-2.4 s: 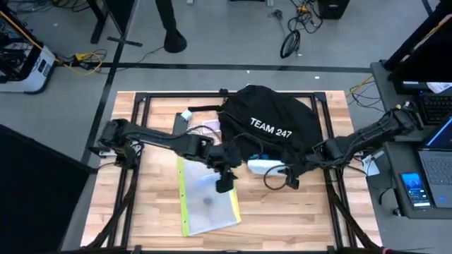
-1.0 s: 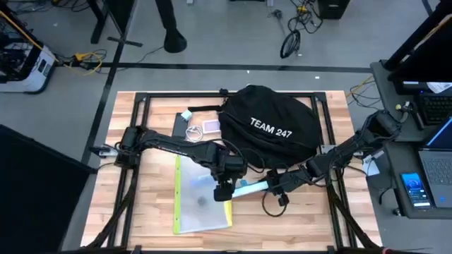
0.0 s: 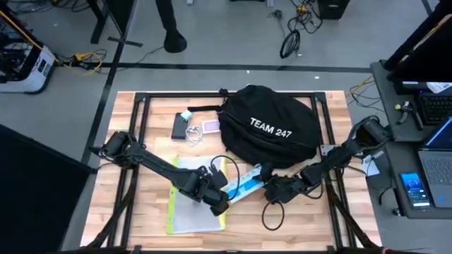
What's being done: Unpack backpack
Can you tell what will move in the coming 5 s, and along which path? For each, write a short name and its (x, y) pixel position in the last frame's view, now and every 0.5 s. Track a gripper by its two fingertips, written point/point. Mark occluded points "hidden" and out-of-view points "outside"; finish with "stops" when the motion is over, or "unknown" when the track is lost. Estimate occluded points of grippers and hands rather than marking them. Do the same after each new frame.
clear zip pouch with yellow-green edges: (198, 194) (195, 194) (193, 195) (190, 195) (186, 197) (184, 199) (184, 199) (183, 199) (181, 201) (178, 203) (176, 203)
blue and white flat package: (241, 186) (233, 182) (225, 178) (218, 174) (207, 185) (199, 193) (202, 193) (209, 194) (203, 196) (195, 199) (189, 199)
left gripper: (223, 197)/(221, 200) (221, 198)/(219, 201) (219, 199)/(217, 202) (217, 200)/(215, 203) (213, 202)/(211, 205) (211, 203)/(208, 206) (212, 203)/(209, 206) (213, 202)/(211, 205) (211, 202)/(209, 205) (209, 202)/(207, 205) (208, 202)/(205, 205)
right gripper: (254, 177)/(258, 183) (245, 174)/(249, 179) (236, 171)/(240, 176) (227, 167)/(230, 172) (219, 175)/(222, 180) (213, 181)/(216, 187) (218, 181)/(223, 191) (233, 174)/(238, 188) (211, 177)/(215, 192) (205, 183)/(209, 194) (201, 184)/(206, 195)

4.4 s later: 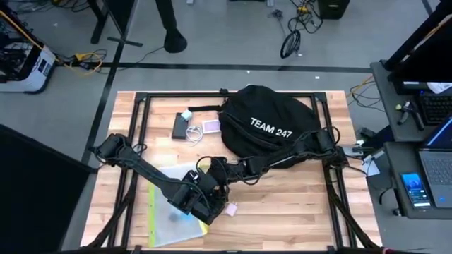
blue and white flat package: (196, 199) (189, 199) (189, 199) (189, 197) (188, 195) (187, 192) (186, 191) (184, 191) (182, 192) stops
left gripper: (209, 202)/(207, 205) (208, 202)/(206, 205) (207, 204)/(205, 207) (209, 203)/(208, 208) (211, 200)/(214, 207) (220, 190)/(228, 203) (213, 188)/(222, 204) (201, 186)/(207, 201) (198, 185)/(203, 200) (194, 181)/(198, 199) (195, 181)/(201, 198)
right gripper: (206, 183)/(210, 194) (201, 184)/(206, 195) (203, 183)/(209, 194) (201, 180)/(206, 189) (199, 178)/(204, 185) (199, 175)/(203, 182) (201, 176)/(204, 183) (198, 177)/(202, 186) (187, 177)/(194, 190) (183, 184)/(189, 196) (186, 183)/(192, 192)

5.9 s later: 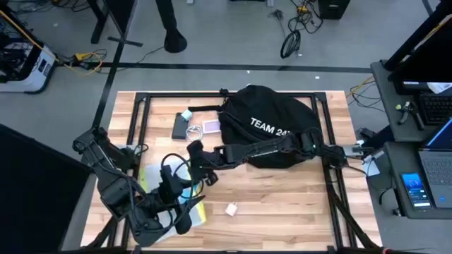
left gripper: (197, 181)/(206, 196) (198, 181)/(206, 195) (198, 181)/(206, 195) (198, 183)/(204, 198) (196, 190)/(200, 204) (194, 196)/(197, 211) (194, 197)/(196, 212) stops
right gripper: (192, 181)/(198, 185) (198, 172)/(202, 176) (193, 176)/(198, 180) (211, 179)/(218, 187) (223, 198)/(235, 210) (222, 205)/(237, 216) (222, 205)/(235, 215) (221, 206)/(231, 216) (219, 208)/(228, 217) (217, 206)/(226, 215) (202, 200)/(210, 208)

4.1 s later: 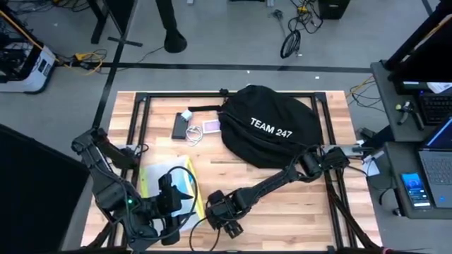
left gripper: (194, 197)/(196, 212) (194, 197)/(196, 212) (190, 198)/(193, 213) (189, 195)/(191, 211) (190, 195)/(192, 210) (185, 189)/(186, 205) (177, 188)/(178, 199) (161, 200)/(159, 211) (170, 204)/(163, 216) (178, 200)/(170, 212) (186, 196)/(178, 208)
right gripper: (219, 209)/(227, 217) (217, 206)/(225, 214) (197, 199)/(205, 206) (182, 198)/(190, 205) (192, 190)/(198, 198) (210, 179)/(220, 187) (208, 194)/(216, 210) (196, 194)/(198, 213) (193, 197)/(193, 215) (206, 158)/(209, 174) (219, 119)/(225, 132)

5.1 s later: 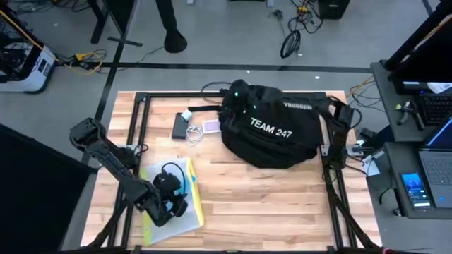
small purple and white box: (211, 126) (211, 126) (211, 126) (211, 126) (211, 126) (211, 124) (210, 120) (209, 115) stops
left gripper: (187, 195)/(179, 207) (187, 194)/(179, 206) (187, 193)/(179, 205) (186, 192)/(179, 204) (186, 192)/(179, 204) (186, 192)/(179, 204) (186, 192)/(179, 204) (185, 193)/(179, 205) (185, 193)/(179, 205) (186, 190)/(180, 202) (194, 166)/(187, 178)
right gripper: (222, 111)/(228, 123) (220, 113)/(225, 126) (219, 115)/(223, 128) (216, 117)/(220, 130) (213, 118)/(217, 132) (210, 117)/(214, 131) (208, 113)/(211, 126) (206, 108)/(209, 122) (202, 105)/(206, 121) (190, 100)/(197, 124) (191, 100)/(198, 127)

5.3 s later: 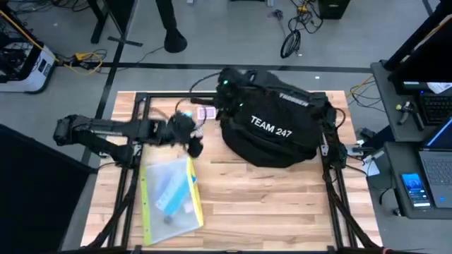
small purple and white box: (206, 113) (206, 113) (206, 113) (205, 116) (204, 119) (203, 121) (203, 122) (203, 122) (208, 115) (225, 116) (238, 120)
left gripper: (201, 135)/(194, 146) (215, 105)/(204, 111) (215, 111)/(199, 113) (214, 113)/(197, 115) (212, 116)/(196, 118) (211, 119)/(196, 120) (211, 120)/(197, 121) (211, 121)/(198, 121) (214, 113)/(202, 115) (230, 113)/(220, 120) (241, 114)/(233, 125)
right gripper: (191, 100)/(216, 119) (220, 105)/(242, 111) (230, 101)/(253, 108) (230, 101)/(253, 108) (230, 101)/(254, 109) (229, 109)/(252, 119) (229, 114)/(251, 125) (229, 114)/(251, 125) (238, 104)/(260, 114) (262, 117)/(280, 129) (266, 125)/(283, 138)

